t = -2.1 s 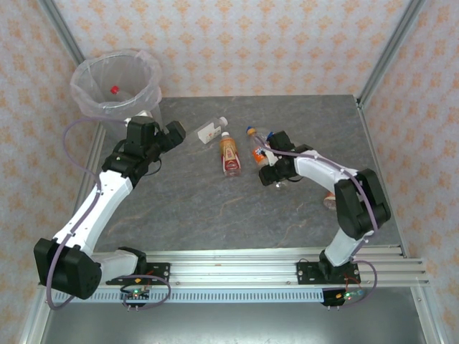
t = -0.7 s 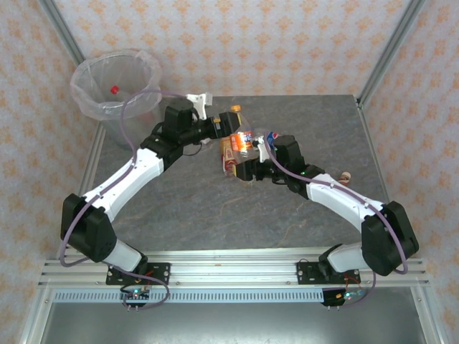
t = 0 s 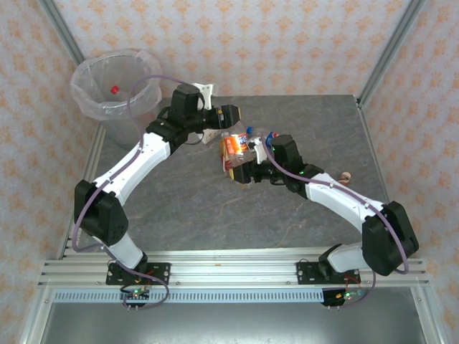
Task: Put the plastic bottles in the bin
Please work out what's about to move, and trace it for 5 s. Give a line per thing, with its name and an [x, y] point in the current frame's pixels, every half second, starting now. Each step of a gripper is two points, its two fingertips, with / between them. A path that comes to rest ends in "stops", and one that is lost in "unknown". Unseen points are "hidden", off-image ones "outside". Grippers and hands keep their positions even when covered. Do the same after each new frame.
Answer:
orange-label soda bottle: [237, 148] [236, 150] [235, 150] [229, 152] [211, 144] [196, 119] [168, 90] [128, 62] [114, 63] [116, 83] [116, 94]
robot's left gripper: [223, 113]/[238, 112] [229, 114]/[236, 114] [228, 113]/[234, 112] [216, 115]/[222, 113] [191, 107]/[198, 106] [169, 83]/[176, 81] [140, 53]/[149, 49] [77, 28]/[86, 21] [71, 30]/[80, 24] [76, 52]/[85, 48] [98, 72]/[107, 68]
robot's right gripper: [231, 172]/[240, 167] [231, 175]/[240, 171] [232, 173]/[242, 167] [243, 159]/[264, 152] [263, 150]/[287, 153] [267, 149]/[290, 154] [266, 148]/[290, 153] [267, 147]/[291, 151] [267, 148]/[291, 153] stops

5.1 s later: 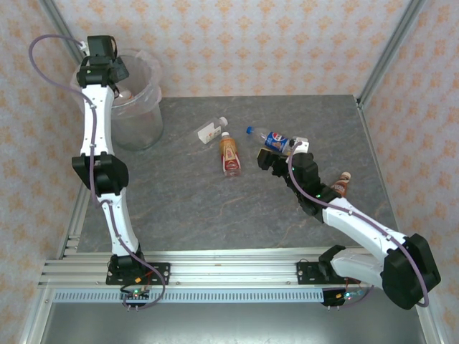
small brown coffee bottle: [337, 191] [337, 191] [337, 191] [337, 191] [337, 191] [336, 191] [334, 190] [334, 189] [333, 183] [303, 155] [271, 148]
robot's left gripper: [95, 78]/[114, 69] [92, 76]/[118, 64] [107, 67]/[135, 55] [147, 91]/[173, 81] [151, 109]/[176, 98] [152, 118]/[176, 107] [148, 120]/[173, 109] [148, 121]/[173, 109] [148, 121]/[173, 110] [170, 127]/[192, 118] [199, 129]/[220, 125]
robot's right gripper: [264, 150]/[287, 153] [265, 150]/[288, 154] [284, 150]/[307, 159] [313, 160]/[335, 175] [331, 177]/[350, 194] [323, 190]/[340, 204] [324, 190]/[338, 202] [324, 192]/[336, 203] [322, 185]/[333, 194] [293, 166]/[302, 171] [262, 163]/[272, 163]

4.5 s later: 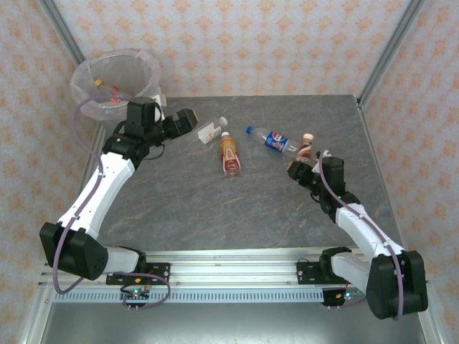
small brown coffee bottle: [303, 155] [271, 148] [243, 147] [234, 147] [232, 146] [228, 145] [223, 145] [218, 144] [198, 141] [170, 125] [141, 83]
robot's left gripper: [171, 127]/[193, 118] [200, 129]/[220, 125] [216, 131]/[235, 130] [219, 124]/[235, 121] [224, 126]/[235, 124] [228, 129]/[237, 127] [227, 127]/[234, 125] [212, 126]/[221, 124] [188, 122]/[197, 119] [156, 104]/[166, 100] [116, 60]/[127, 55]
robot's right gripper: [292, 166]/[302, 171] [262, 163]/[272, 163] [236, 162]/[245, 159] [227, 162]/[236, 158] [225, 159]/[234, 155] [225, 159]/[233, 155] [222, 158]/[238, 151] [235, 145]/[256, 144] [250, 143]/[273, 148] [257, 144]/[279, 150] [259, 147]/[281, 152]

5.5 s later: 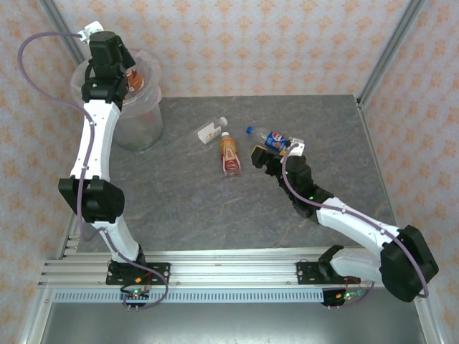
small brown coffee bottle: [132, 75] [131, 79] [135, 87] [136, 93] [136, 97] hidden [136, 97] stops
robot's left gripper: [104, 53]/[115, 47] [107, 58]/[117, 53] [114, 70]/[127, 63] [116, 71]/[136, 60] [119, 65]/[144, 52] [167, 74]/[195, 81] [190, 111]/[211, 125] [194, 124]/[212, 138] [196, 127]/[212, 140] [194, 128]/[207, 138] [200, 128]/[210, 137]

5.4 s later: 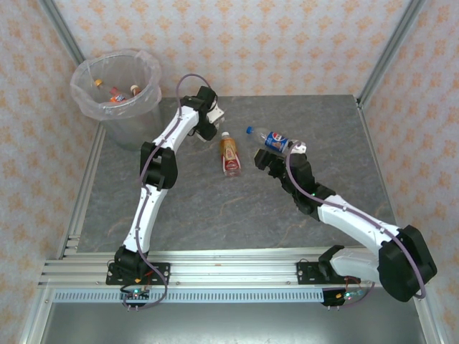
clear bottle with white label: [205, 132] [204, 122] [204, 115] [196, 105] [183, 91] [161, 73] [137, 57] [114, 50] [110, 61] [111, 74] [125, 92]
robot's left gripper: [201, 130]/[208, 136] [200, 125]/[208, 130] [199, 117]/[209, 120] [193, 106]/[203, 109] [179, 92]/[190, 94] [149, 74]/[162, 73] [134, 55]/[147, 56] [99, 45]/[113, 47] [92, 55]/[104, 51] [103, 73]/[113, 59] [104, 68]/[116, 47]
robot's right gripper: [261, 152]/[283, 159] [265, 150]/[285, 158] [259, 155]/[280, 160] [242, 157]/[263, 156] [242, 153]/[263, 153] [245, 148]/[266, 145] [245, 149]/[267, 147] [247, 149]/[268, 148] [247, 150]/[268, 149] [247, 151]/[268, 150] [249, 151]/[271, 151]

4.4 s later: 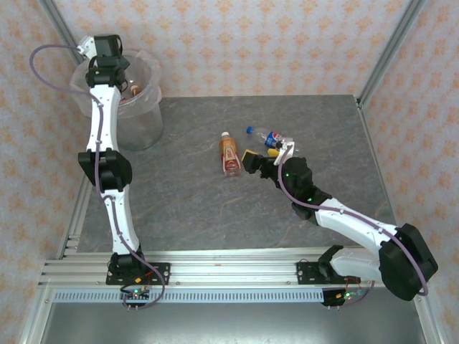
clear bottle with white label: [108, 70] [125, 91] stops
red and gold label tea bottle: [229, 155] [229, 155] [229, 155] [229, 155] [229, 155] [229, 155] [229, 155] [231, 153] [233, 150] stops
robot's left gripper: [103, 68]/[111, 59] [102, 69]/[114, 48] [101, 61]/[116, 37] [115, 59]/[140, 41] [148, 87]/[175, 73] [181, 126]/[208, 118] [211, 160]/[236, 158] [214, 160]/[237, 159] [217, 152]/[240, 153] [220, 155]/[240, 156] [224, 149]/[243, 153]
robot's right gripper: [247, 151]/[268, 150] [248, 151]/[270, 151] [253, 151]/[275, 154] [259, 151]/[282, 156] [262, 150]/[284, 156] [265, 150]/[287, 157] [273, 152]/[294, 163] stops

